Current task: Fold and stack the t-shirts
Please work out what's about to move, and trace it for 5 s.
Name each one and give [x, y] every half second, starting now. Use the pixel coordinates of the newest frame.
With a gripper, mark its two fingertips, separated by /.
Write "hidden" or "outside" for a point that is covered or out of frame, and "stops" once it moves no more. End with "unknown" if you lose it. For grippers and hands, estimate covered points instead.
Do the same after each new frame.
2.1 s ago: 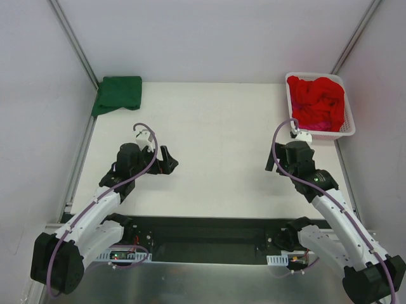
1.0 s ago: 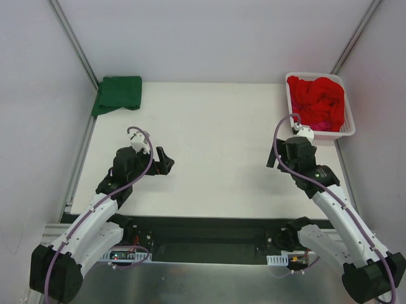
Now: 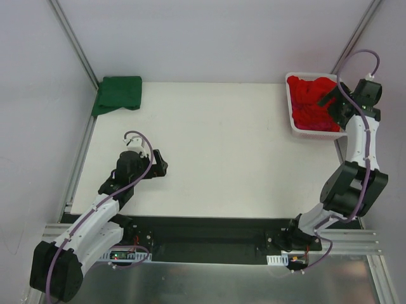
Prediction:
red t-shirt: [317, 103] [317, 103] [317, 103] [317, 103] [317, 103] [316, 103] [315, 103] [305, 107] [252, 137] [244, 153] [236, 170]
robot's left gripper: [146, 165]/[166, 164] [146, 165]/[166, 164] [147, 164]/[167, 164] [147, 164]/[167, 164] [147, 164]/[167, 163] [147, 165]/[167, 164] [148, 165]/[168, 164] [150, 164]/[170, 164] [151, 164]/[171, 163] [152, 164]/[171, 164] [166, 168]/[182, 170]
robot's right gripper: [319, 104]/[334, 119] [322, 93]/[339, 107] [323, 104]/[324, 105] [319, 92]/[330, 100] [319, 84]/[329, 93] [319, 95]/[320, 96] [320, 95]/[320, 95] [314, 70]/[314, 70] [283, 86]/[283, 86] [258, 150]/[258, 150] [256, 141]/[256, 141]

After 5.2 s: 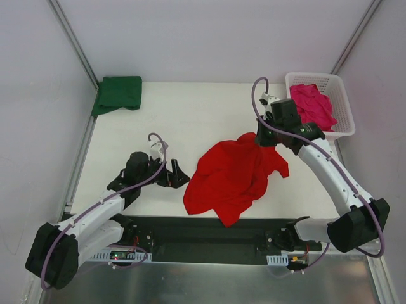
red t-shirt: [233, 175] [233, 175] [233, 175] [233, 175] [233, 175] [234, 176] [237, 175] [237, 172] [232, 166] [229, 154] [235, 148]
robot's left gripper: [174, 174]/[190, 178] [182, 191]/[198, 193] [184, 188]/[200, 189] [183, 192]/[198, 191] [180, 198]/[193, 198] [194, 208]/[195, 208] [192, 194]/[192, 194] [171, 159]/[171, 159] [150, 134]/[151, 134] [140, 121]/[140, 121] [130, 110]/[131, 110]
robot's right gripper: [256, 141]/[256, 141] [255, 141]/[255, 141] [255, 143]/[255, 143] [256, 144]/[256, 144] [255, 144]/[255, 144] [255, 144]/[255, 144] [265, 142]/[265, 142] [280, 140]/[280, 140] [287, 138]/[287, 138] [291, 127]/[291, 127] [307, 111]/[307, 111]

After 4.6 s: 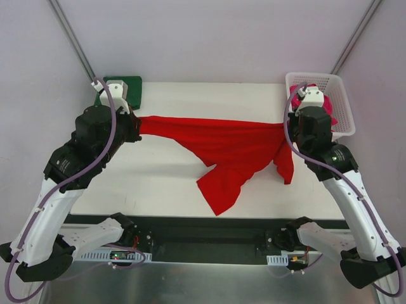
red t-shirt: [228, 150] [238, 148] [243, 152] [236, 177] [238, 177] [237, 174] [233, 167] [233, 166] [233, 164] [235, 162] [237, 161]
robot's left gripper: [138, 119]/[138, 119] [126, 109]/[127, 109] [125, 120]/[125, 120] [153, 152]/[154, 152] [162, 153]/[162, 153] [158, 138]/[159, 138] [156, 127]/[157, 127] [148, 121]/[169, 119] [149, 131]/[171, 129] [152, 132]/[173, 131] [152, 133]/[173, 133]
robot's right gripper: [293, 123]/[293, 123] [314, 111]/[314, 111] [309, 121]/[309, 121] [268, 153]/[268, 153] [252, 147]/[252, 147] [254, 135]/[254, 135] [257, 130]/[257, 130] [248, 129]/[265, 127] [247, 143]/[266, 141] [231, 180]/[248, 173] [224, 195]/[238, 188]

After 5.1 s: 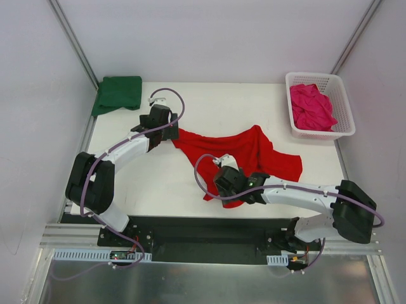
red t-shirt: [237, 161] [237, 161] [237, 160] [236, 157] [234, 156] [231, 152] [233, 153] [237, 153] stops
robot's right gripper: [224, 196]/[237, 190] [227, 197]/[231, 195] [235, 187]/[235, 187] [240, 169]/[240, 169] [242, 155]/[242, 155] [237, 140]/[250, 136] [248, 148]/[267, 146] [248, 171]/[266, 170] [244, 186]/[260, 187] [245, 180]/[258, 183] [237, 180]/[249, 181]

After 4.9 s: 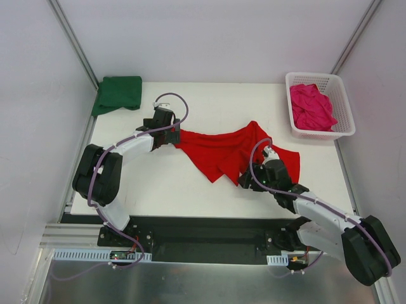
robot's right gripper: [237, 180]/[249, 181] [236, 178]/[248, 179] [246, 172]/[258, 173] [247, 174]/[258, 176] [250, 177]/[262, 179] [244, 182]/[255, 183] [240, 177]/[251, 178] [240, 176]/[251, 177] [243, 174]/[254, 175] stops

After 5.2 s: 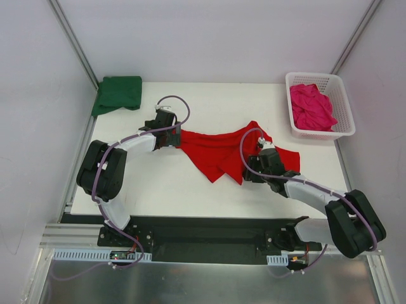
red t-shirt: [237, 153] [237, 152] [237, 152] [237, 152] [237, 152] [237, 152] [237, 152] [237, 152] [234, 151] [227, 149] [222, 148]
robot's left gripper: [154, 140]/[175, 141] [154, 140]/[174, 141] [154, 140]/[174, 141] [153, 138]/[174, 140] [148, 128]/[168, 127] [153, 132]/[172, 131] [153, 135]/[171, 132] [166, 134]/[166, 134] [166, 129]/[166, 129] [159, 117]/[160, 117] [157, 117]/[157, 117]
robot's right gripper: [243, 174]/[250, 174] [241, 171]/[245, 171] [243, 171]/[243, 171] [246, 170]/[246, 170] [247, 171]/[247, 171] [248, 171]/[248, 171] [249, 169]/[249, 169] [249, 170]/[249, 170] [259, 158]/[259, 158] [282, 148]/[282, 148] [302, 145]/[302, 145]

